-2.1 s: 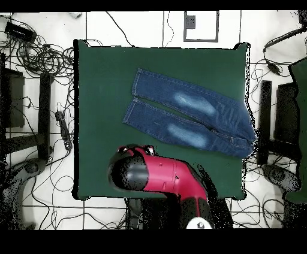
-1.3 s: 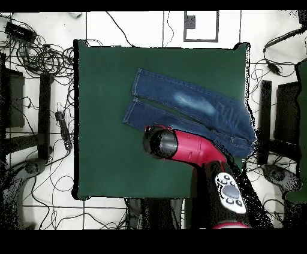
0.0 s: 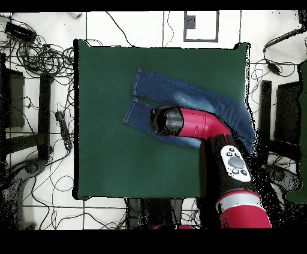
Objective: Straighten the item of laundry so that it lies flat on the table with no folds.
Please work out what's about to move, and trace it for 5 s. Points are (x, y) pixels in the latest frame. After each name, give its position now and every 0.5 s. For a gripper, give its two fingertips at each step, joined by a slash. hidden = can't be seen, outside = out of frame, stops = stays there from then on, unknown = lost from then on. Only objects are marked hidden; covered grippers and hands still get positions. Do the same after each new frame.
gripper: (159, 113)/(168, 113) (157, 118)/(166, 117) (156, 121)/(165, 120) (156, 122)/(165, 121) (155, 123)/(164, 122) (160, 122)/(161, 122) (160, 122)/(160, 122) (160, 123)/(160, 123) (156, 128)/(156, 128) (150, 136)/(150, 136) (143, 141)/(143, 141)

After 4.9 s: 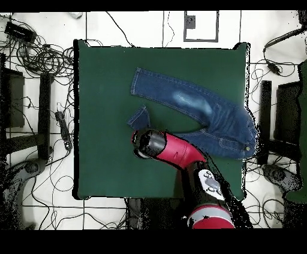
blue jeans: (194, 120) (187, 122) (177, 124) (168, 125) stops
gripper: (145, 140)/(145, 140) (130, 142)/(130, 142) (113, 145)/(113, 145) (102, 148)/(102, 148) (100, 148)/(102, 149) (108, 144)/(117, 147) (130, 126)/(139, 128) (147, 100)/(157, 103) (149, 86)/(159, 89) (148, 91)/(158, 93) (154, 81)/(163, 83)

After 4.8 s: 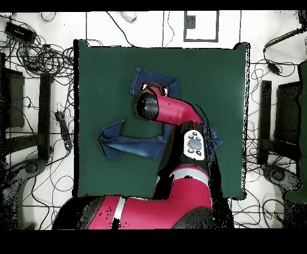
blue jeans: (166, 126) (166, 126) (166, 126) (166, 126) (166, 126) (165, 127) (164, 129) (159, 130) (154, 131) (152, 131) (152, 131)
gripper: (153, 83)/(163, 85) (150, 84)/(158, 86) (149, 83)/(158, 86) (155, 85)/(155, 85) (155, 85)/(155, 85) (149, 92)/(149, 92) (137, 101)/(137, 101) (121, 102)/(121, 102) (102, 103)/(102, 103) (101, 103)/(101, 103) (104, 103)/(104, 103)

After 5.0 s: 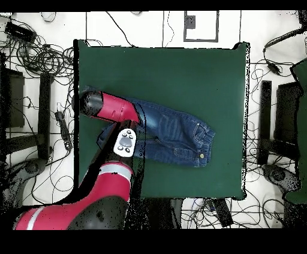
gripper: (104, 103)/(104, 103) (102, 103)/(102, 103) (103, 104)/(103, 104) (102, 111)/(102, 111) (99, 107)/(99, 107) (104, 98)/(104, 98) (112, 91)/(112, 91) (107, 90)/(107, 90) (106, 95)/(106, 95) (111, 91)/(111, 94) (116, 88)/(116, 98)

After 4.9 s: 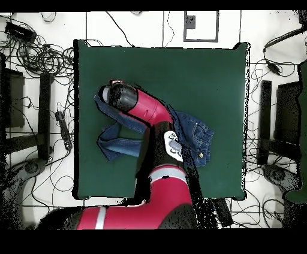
gripper: (116, 88)/(116, 98) (115, 92)/(116, 102) (117, 98)/(119, 108) (137, 106)/(141, 116) (180, 108)/(184, 117) (205, 113)/(210, 122) (202, 117)/(208, 125) (196, 115)/(203, 122) (199, 118)/(206, 124) (197, 122)/(204, 128) (194, 127)/(201, 132)

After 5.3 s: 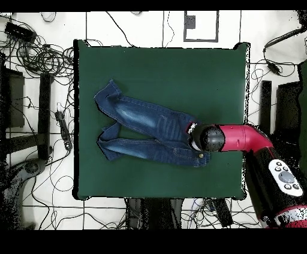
blue jeans: (153, 131) (153, 131) (153, 131) (153, 131) (153, 131) (153, 131) (155, 130) (162, 128) (169, 126) (172, 125) (172, 125)
gripper: (192, 129)/(200, 134) (189, 130)/(197, 135) (185, 132)/(193, 136) (188, 134)/(188, 134) (188, 134)/(188, 134) (189, 133)/(189, 133) (195, 132)/(195, 132) (209, 131)/(209, 131) (221, 127)/(221, 127) (224, 124)/(224, 124) (222, 123)/(230, 125)

